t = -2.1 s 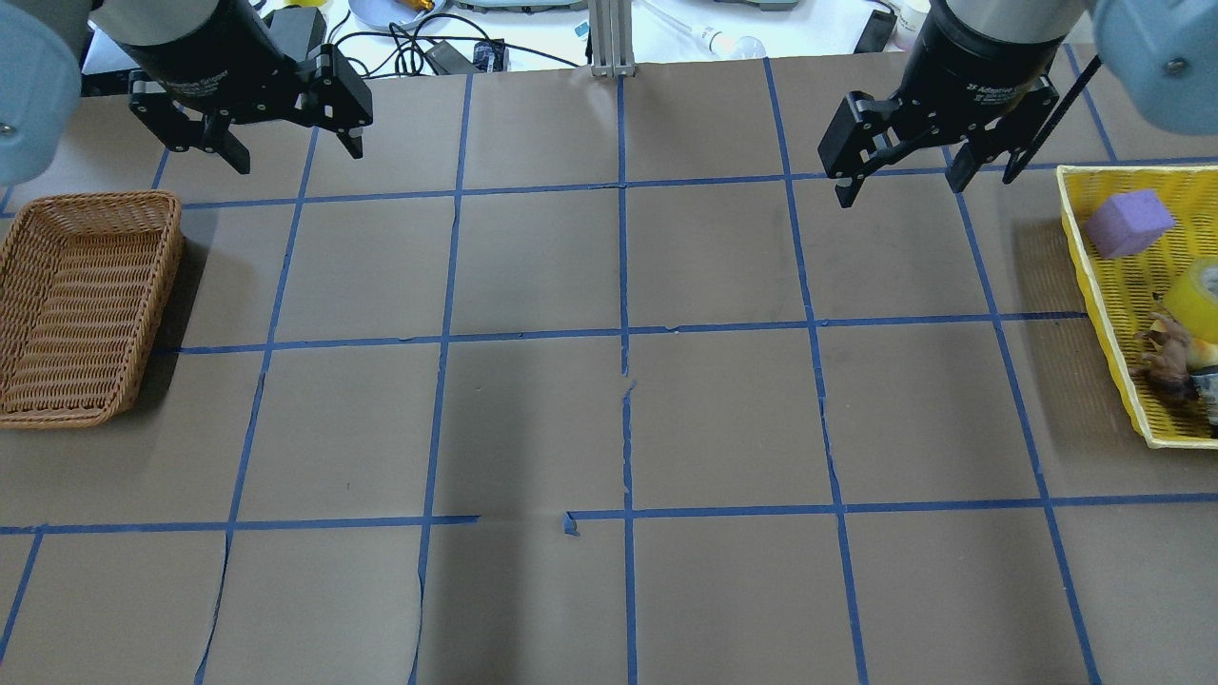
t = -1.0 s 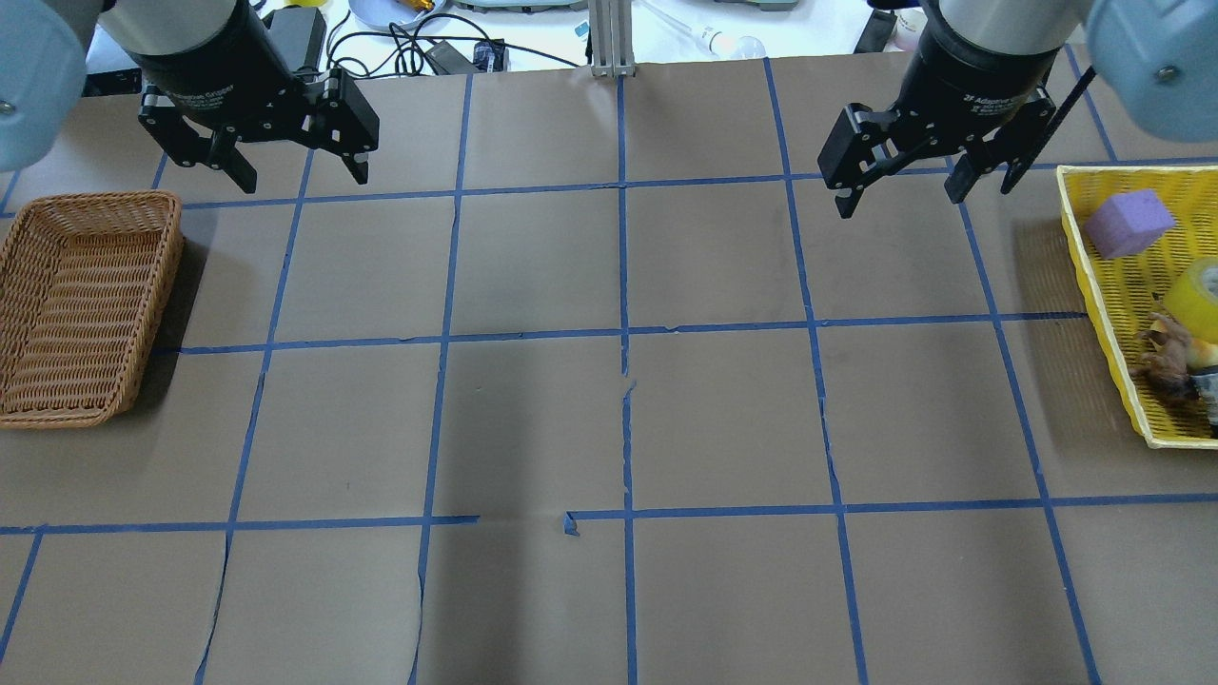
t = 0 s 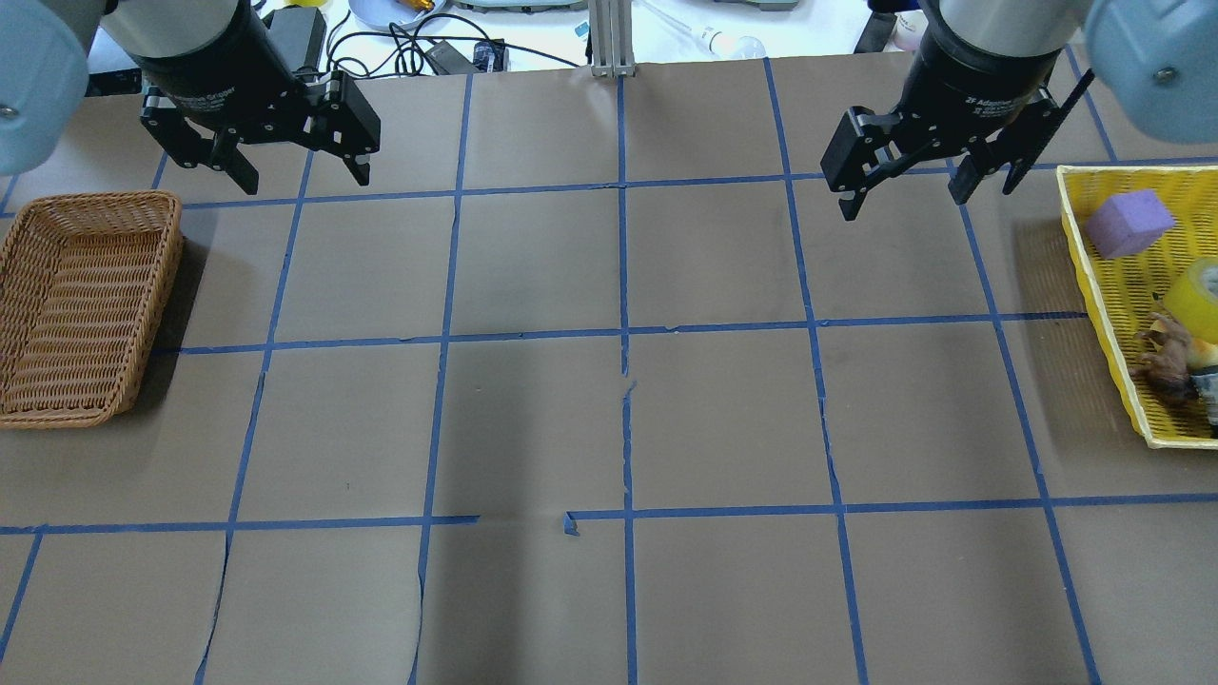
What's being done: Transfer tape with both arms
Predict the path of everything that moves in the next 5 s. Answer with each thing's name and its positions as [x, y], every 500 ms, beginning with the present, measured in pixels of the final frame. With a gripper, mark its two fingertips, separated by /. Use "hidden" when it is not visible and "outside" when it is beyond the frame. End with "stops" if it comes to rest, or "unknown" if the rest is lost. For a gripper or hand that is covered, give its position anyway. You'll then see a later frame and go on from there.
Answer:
yellow tape roll: [1205, 303] [1205, 303] [1205, 303] [1205, 303] [1205, 303] [1205, 303] [1205, 303] [1209, 300] [1165, 288] [992, 264] [820, 240]
robot's right gripper: [850, 211]/[952, 197] [882, 220]/[987, 200] [864, 226]/[966, 209] [982, 218]/[1074, 195] [1179, 233]/outside [1211, 287]/outside [1200, 304]/outside [1212, 303]/outside outside [1117, 197]/[1134, 192] [801, 205]/[819, 205]

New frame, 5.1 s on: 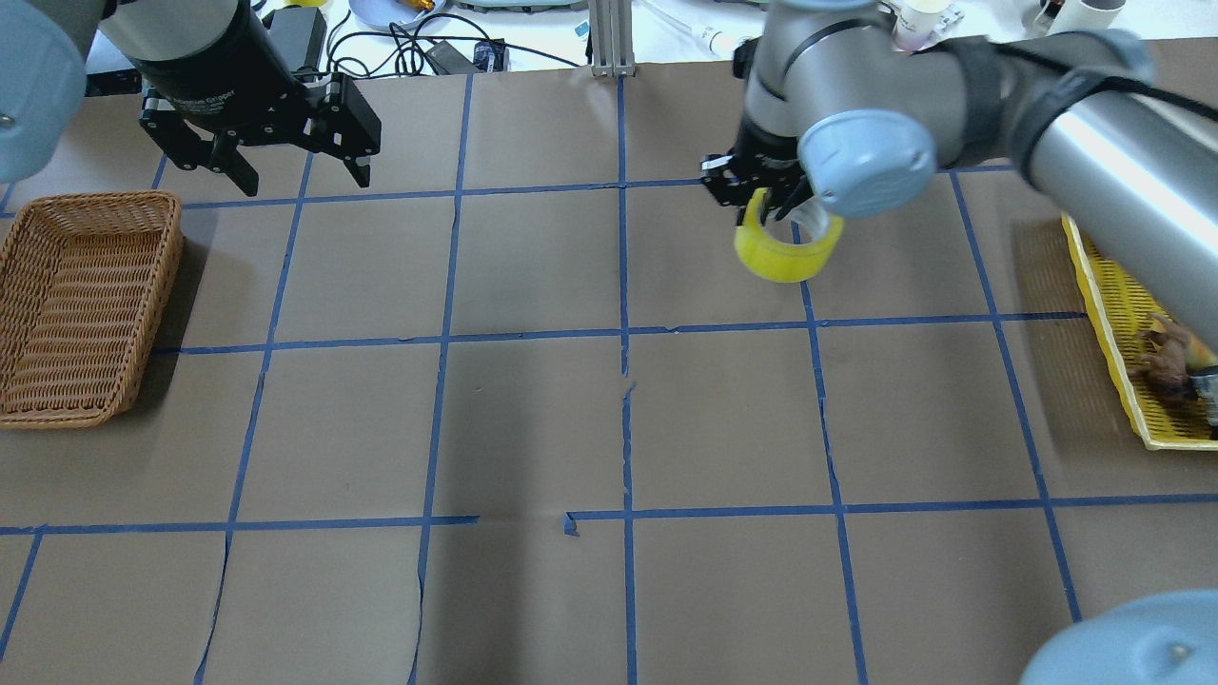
yellow tape roll: [788, 236] [691, 283] [627, 315] [626, 316] [626, 316] [626, 316] [626, 316] [626, 316] [621, 312] [554, 272] [360, 213]
robot's left gripper: [261, 189]/[363, 179] [260, 189]/[363, 179] [259, 189]/[362, 179] [257, 188]/[360, 179] [276, 190]/[375, 181] [428, 234]/[506, 222] [542, 280]/[606, 270] [564, 309]/[619, 302] [578, 324]/[598, 322] [530, 289]/[545, 287] [325, 191]/[341, 189]
robot's right gripper: [753, 215]/[770, 216] [621, 270]/[636, 273] [590, 295]/[606, 300] [577, 265]/[642, 282] [719, 186]/[798, 198] [875, 186]/[973, 181] [878, 191]/[980, 186] [879, 186]/[984, 182] [880, 186]/[987, 181] [873, 190]/[979, 184] [871, 194]/[977, 188]

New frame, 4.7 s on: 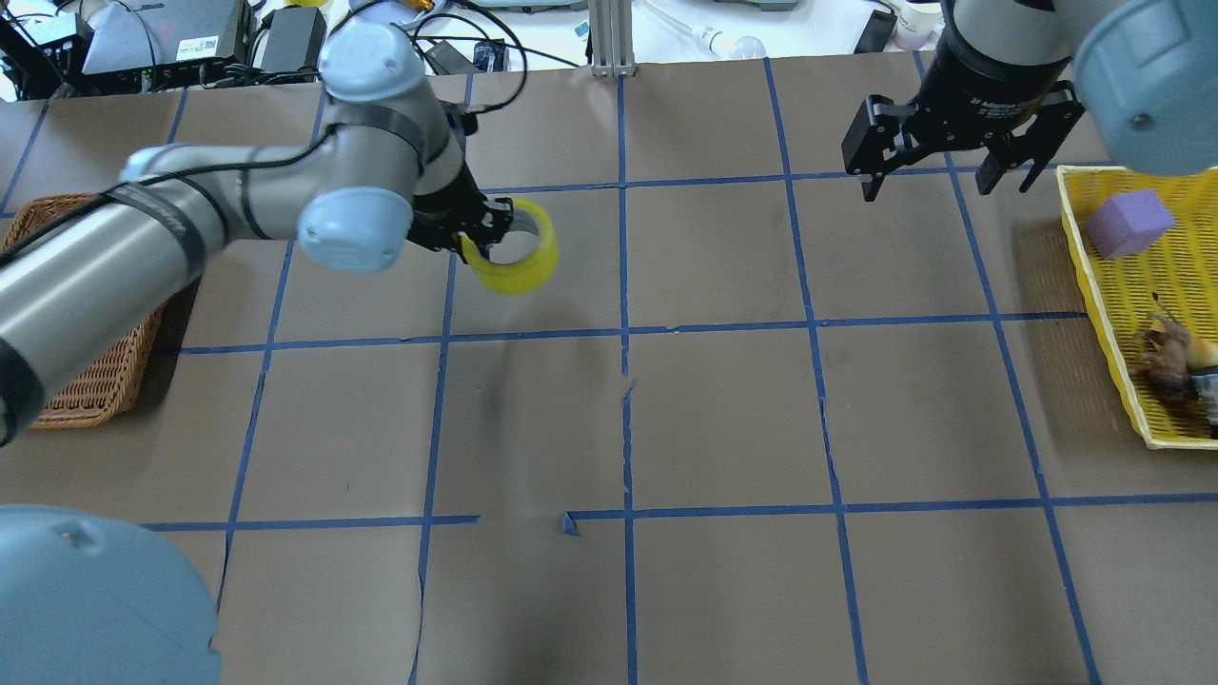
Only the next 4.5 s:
yellow tape roll: [510, 245] [276, 196] [85, 224] [58, 258] [66, 282] [74, 304] stops
robot's left gripper: [471, 257]/[486, 255] [238, 173]/[255, 172] [36, 220]/[51, 222] [10, 283]/[22, 285] [39, 296]/[50, 298] [42, 277]/[73, 282] [77, 208]/[132, 217] [204, 179]/[276, 177] [276, 203]/[364, 190] [278, 206]/[376, 192]

